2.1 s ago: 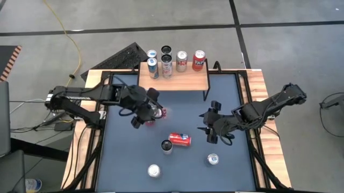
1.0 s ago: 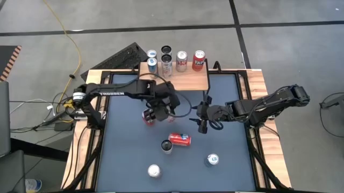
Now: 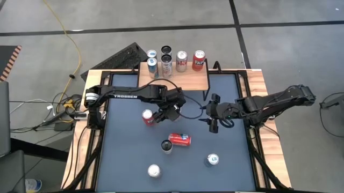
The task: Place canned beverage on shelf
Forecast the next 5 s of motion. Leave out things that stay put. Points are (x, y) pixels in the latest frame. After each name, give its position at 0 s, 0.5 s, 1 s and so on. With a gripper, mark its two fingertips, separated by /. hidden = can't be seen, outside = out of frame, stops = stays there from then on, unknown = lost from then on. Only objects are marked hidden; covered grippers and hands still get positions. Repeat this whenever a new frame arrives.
robot's left gripper: (179, 110)/(169, 118) (174, 110)/(165, 120) (154, 125)/(145, 139) (146, 128)/(141, 144) (140, 133)/(134, 149) (136, 135)/(130, 151) (126, 130)/(121, 148) stops
robot's right gripper: (199, 119)/(200, 109) (196, 119)/(197, 109) (178, 115)/(178, 105) (174, 115)/(171, 105) (173, 110)/(171, 100) (183, 106)/(182, 96) (191, 99)/(192, 90) (191, 107)/(193, 98) (183, 112)/(185, 104) (179, 117)/(180, 108) (176, 115)/(176, 106)

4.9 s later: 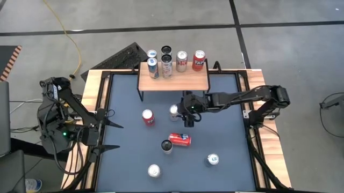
silver Diet Coke can: (174, 113) (174, 113) hidden hidden hidden hidden hidden hidden (188, 90) (187, 79) (187, 77)
robot's right gripper: (176, 115)/(176, 106) (176, 116)/(174, 106) (177, 117)/(172, 104) (175, 116)/(172, 104) (175, 117)/(171, 105) (174, 117)/(171, 106) (176, 116)/(173, 107) (180, 113)/(177, 104) (189, 94)/(188, 83) (189, 79)/(190, 69) (187, 79)/(187, 69)

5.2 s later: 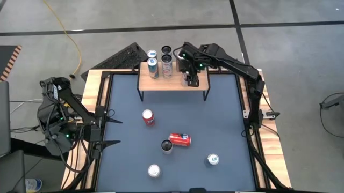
robot's left gripper: (123, 124)/(121, 141) (123, 123)/(121, 140) (123, 123)/(121, 140) (123, 123)/(121, 140) (124, 123)/(123, 140) (126, 128)/(124, 146) (128, 129)/(127, 146) stops
robot's right gripper: (187, 79)/(187, 69) (186, 79)/(187, 68) (185, 75)/(186, 63) (197, 72)/(199, 58) (222, 80)/(227, 69) (208, 93)/(213, 84) (196, 90)/(201, 82) (195, 88)/(196, 85) (196, 81)/(196, 81) (191, 81)/(191, 81) (191, 77)/(191, 77)

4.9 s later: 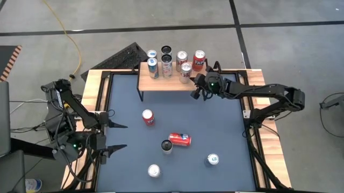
robot's left gripper: (128, 128)/(127, 145) (128, 128)/(127, 145) (128, 126)/(128, 143) (128, 127)/(128, 143) (128, 126)/(128, 142) (127, 125)/(128, 142) (127, 124)/(128, 141) (127, 124)/(128, 141) (127, 125)/(128, 142) (129, 121)/(131, 138) (135, 117)/(139, 133)
robot's right gripper: (190, 78)/(190, 78) (193, 73)/(193, 73) (191, 72)/(191, 72) (189, 78)/(189, 78) (187, 77)/(187, 77) (185, 79)/(185, 79) (186, 75)/(186, 75) (186, 75)/(186, 75) (190, 88)/(190, 88) (213, 124)/(212, 123) (204, 147)/(203, 147)

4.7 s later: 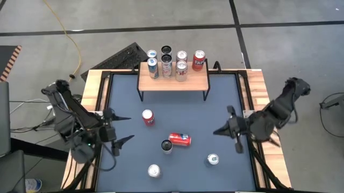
robot's left gripper: (132, 119)/(135, 135) (138, 124)/(140, 140) (143, 162)/(139, 179) (140, 166)/(139, 183) (138, 158)/(137, 174) (136, 150)/(138, 165) (133, 123)/(136, 136) (142, 115)/(143, 128) (146, 111)/(147, 123) (147, 108)/(150, 120) (150, 109)/(153, 120)
robot's right gripper: (214, 133)/(214, 132) (198, 152)/(197, 149) (190, 160)/(189, 150) (189, 158)/(189, 146) (186, 142)/(188, 132) (183, 134)/(185, 124) (183, 132)/(185, 122) (183, 132)/(185, 122) (184, 133)/(186, 123) stops

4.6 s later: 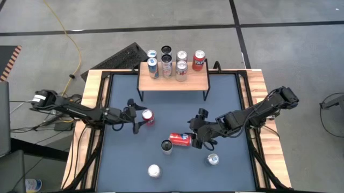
red Fanta can: (148, 118) (149, 118) (150, 118) (150, 118) (154, 116) (158, 114) (161, 111) (164, 108) (173, 107) (185, 101) (192, 94)
robot's left gripper: (148, 109)/(150, 120) (150, 110)/(153, 121) (151, 112)/(153, 121) (153, 112)/(155, 121) (157, 110)/(159, 119) (160, 107)/(163, 117) (159, 102)/(162, 112) (164, 99)/(166, 111) (175, 99)/(175, 112) (188, 95)/(188, 107) (198, 81)/(200, 92)
robot's right gripper: (185, 133)/(187, 123) (185, 134)/(187, 124) (186, 137)/(188, 127) (192, 143)/(193, 132) (204, 139)/(206, 128) (206, 139)/(208, 128) (209, 136)/(211, 125) (212, 124)/(217, 115) (217, 119)/(223, 110) stops

